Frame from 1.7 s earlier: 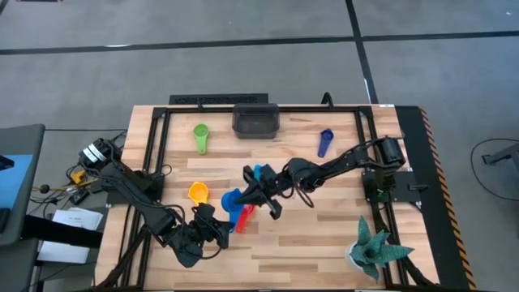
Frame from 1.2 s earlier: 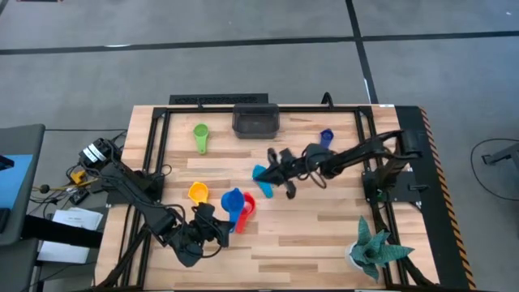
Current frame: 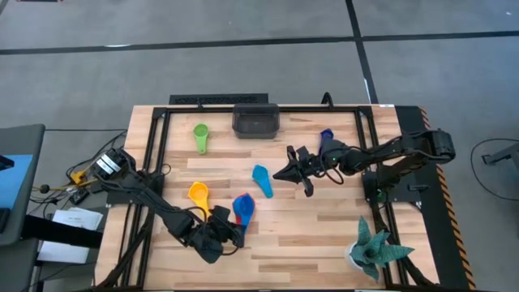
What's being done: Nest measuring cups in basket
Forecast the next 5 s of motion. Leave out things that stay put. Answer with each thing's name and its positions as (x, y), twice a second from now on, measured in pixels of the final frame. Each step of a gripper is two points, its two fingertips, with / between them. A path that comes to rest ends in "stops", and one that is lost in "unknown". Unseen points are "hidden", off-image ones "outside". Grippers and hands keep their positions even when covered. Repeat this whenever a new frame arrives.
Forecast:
robot's left gripper: (247, 227)/(247, 227) (249, 227)/(249, 227) (246, 230)/(249, 231) (239, 227)/(242, 229) (235, 228)/(238, 230) (231, 228)/(235, 231) (230, 230)/(234, 232) (229, 230)/(232, 233) (225, 227)/(229, 230) stops
robot's right gripper: (273, 178)/(273, 177) (273, 178)/(273, 178) (273, 178)/(273, 177) (273, 178)/(272, 177) (267, 203)/(267, 203) (260, 229)/(260, 228) (261, 232)/(261, 231) (263, 233)/(263, 232) (261, 230)/(261, 229) (254, 230)/(254, 229) (251, 225)/(251, 224)

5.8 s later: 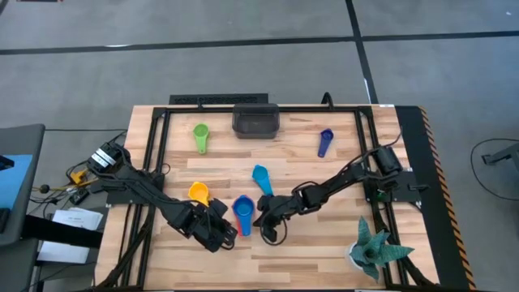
robot's left gripper: (228, 222)/(232, 225) (231, 219)/(235, 222) (229, 223)/(232, 226) (225, 217)/(228, 220) (226, 210)/(228, 214) (215, 199)/(218, 203) (208, 192)/(211, 195) (206, 166)/(210, 168) (205, 151)/(210, 151) (192, 137)/(198, 137) (186, 126)/(194, 124)
robot's right gripper: (253, 226)/(253, 225) (247, 224)/(247, 224) (249, 227)/(249, 227) (245, 220)/(245, 220) (247, 210)/(247, 210) (249, 210)/(249, 209) (247, 189)/(247, 189) (258, 166)/(258, 165) (277, 145)/(278, 144) (273, 130)/(274, 128) (270, 122)/(274, 119)

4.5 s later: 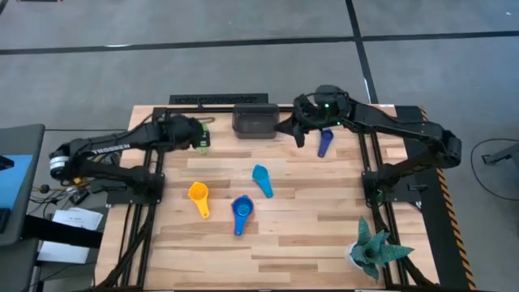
robot's left gripper: (192, 137)/(198, 137) (186, 126)/(194, 124) (191, 133)/(198, 132) (193, 132)/(200, 130) (192, 132)/(199, 130) (192, 133)/(198, 130) (193, 136)/(200, 134) (192, 149)/(199, 148) (195, 177)/(202, 179) (189, 188)/(196, 191) (188, 190)/(193, 192)
robot's right gripper: (273, 130)/(274, 128) (270, 122)/(274, 119) (275, 119)/(279, 116) (279, 117)/(282, 115) (280, 114)/(284, 111) (281, 113)/(284, 110) (281, 112)/(285, 109) (281, 115)/(284, 112) (278, 129)/(280, 125) stops

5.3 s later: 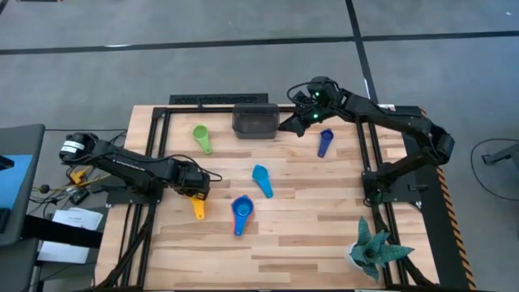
yellow measuring cup: (197, 200) (214, 204) (230, 207) (240, 211) stops
robot's left gripper: (192, 191)/(192, 191) (209, 187)/(209, 187) (232, 192)/(232, 192) (236, 197)/(236, 197) (238, 199)/(238, 199) (238, 199)/(238, 200) (234, 195)/(237, 197) (225, 168)/(228, 170) (190, 146)/(197, 149) (172, 141)/(180, 144) (168, 141)/(177, 143)
robot's right gripper: (277, 129)/(279, 126) (282, 127)/(284, 123) (294, 127)/(296, 122) (294, 132)/(296, 127) (294, 133)/(296, 127) (293, 136)/(295, 130) (291, 136)/(292, 131) (268, 142)/(268, 135) (226, 137)/(228, 131) (190, 136)/(194, 130) (184, 139)/(189, 133)

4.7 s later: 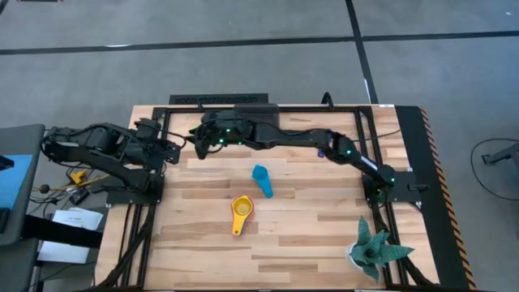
robot's right gripper: (185, 137)/(190, 131) (186, 138)/(193, 132) (198, 139)/(206, 134) (203, 144)/(212, 139) (203, 149)/(212, 143) (203, 161)/(212, 154) (202, 151)/(211, 147) (201, 152)/(209, 149) (206, 160)/(211, 155) (207, 152)/(208, 144) (206, 147)/(207, 139)

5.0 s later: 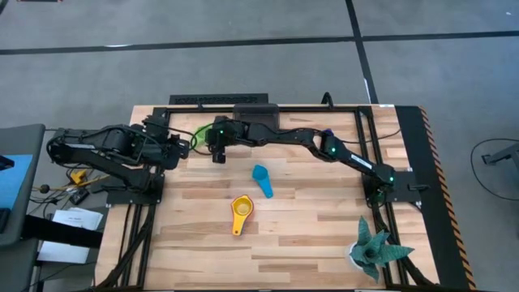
robot's left gripper: (172, 132)/(181, 135) (177, 134)/(185, 138) (189, 134)/(197, 138) (195, 129)/(203, 134) (201, 121)/(208, 126) (209, 116)/(216, 120) (200, 127)/(206, 130) (194, 127)/(201, 129) (197, 132)/(202, 133) (199, 132)/(200, 132) (201, 125)/(201, 125)
robot's right gripper: (206, 147)/(207, 139) (207, 148)/(208, 144) (219, 162)/(219, 161) (230, 166)/(230, 165) (252, 153)/(252, 153) (278, 144)/(278, 144) (283, 131)/(284, 131) (277, 137)/(278, 136) stops

